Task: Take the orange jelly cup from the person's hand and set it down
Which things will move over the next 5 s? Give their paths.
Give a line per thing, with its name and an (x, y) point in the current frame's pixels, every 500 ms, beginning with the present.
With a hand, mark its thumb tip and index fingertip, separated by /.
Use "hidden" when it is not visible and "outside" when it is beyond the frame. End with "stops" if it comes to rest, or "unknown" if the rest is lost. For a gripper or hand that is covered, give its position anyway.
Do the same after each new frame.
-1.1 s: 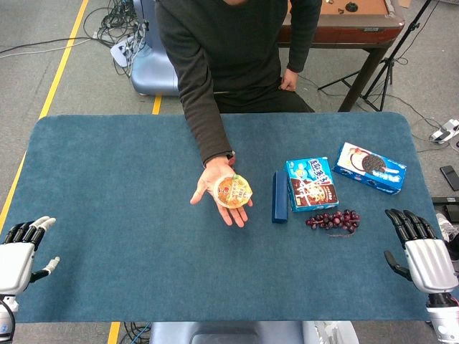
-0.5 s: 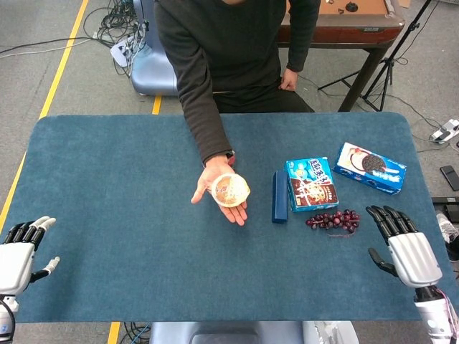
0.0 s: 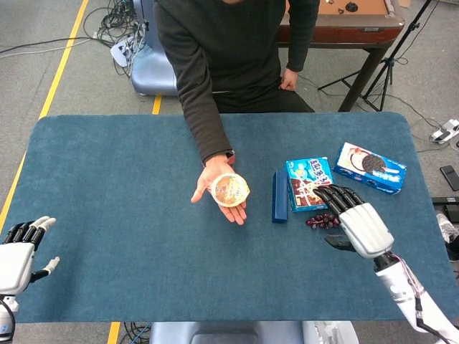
orange jelly cup: (231, 190) (232, 191) (232, 191) (232, 191) (233, 190) (239, 189) (250, 187) (285, 189) (298, 193) (308, 193) (311, 188)
right robot hand: (327, 239)/(314, 190) (276, 221)/(257, 174) (245, 213)/(222, 168) (230, 209)/(206, 168) (230, 207)/(209, 174) (234, 205)/(218, 177) (242, 202)/(229, 175) (279, 205)/(266, 178) (293, 209)/(279, 181) (302, 206)/(291, 181) (305, 202)/(296, 178)

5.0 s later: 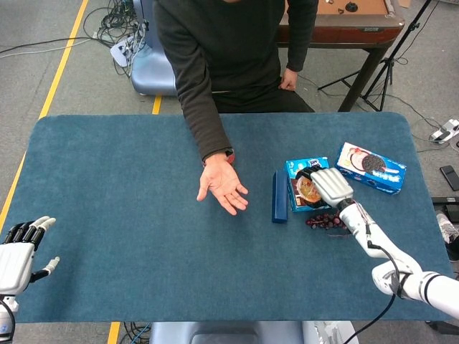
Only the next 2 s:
orange jelly cup: (311, 188) (319, 190) (331, 191) stops
right robot hand: (305, 202)/(296, 178) (319, 201)/(311, 168) (342, 201)/(335, 160) (387, 225)/(390, 182) (402, 247)/(407, 204)

